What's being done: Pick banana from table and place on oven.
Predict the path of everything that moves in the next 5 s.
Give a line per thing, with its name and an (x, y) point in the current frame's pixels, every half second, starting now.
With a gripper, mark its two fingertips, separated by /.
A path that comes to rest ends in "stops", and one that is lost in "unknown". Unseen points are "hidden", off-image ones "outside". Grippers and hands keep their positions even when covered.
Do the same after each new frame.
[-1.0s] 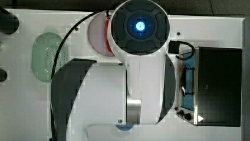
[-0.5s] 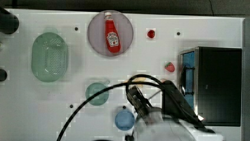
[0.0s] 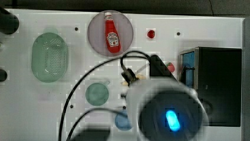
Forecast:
gripper: (148, 102)/(131, 79) (136, 97)/(124, 81) (138, 88)/(127, 74) (136, 92)/(126, 79) (130, 94)/(122, 85) (127, 87)/(124, 83) (128, 83)/(123, 77) (135, 85)/(129, 78) (174, 77)/(169, 69) (230, 91)/(224, 84) (240, 98)/(232, 91)

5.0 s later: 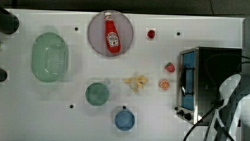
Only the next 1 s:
gripper: (241, 97)/(232, 89) (237, 89)/(218, 77) (249, 90)/(225, 77)

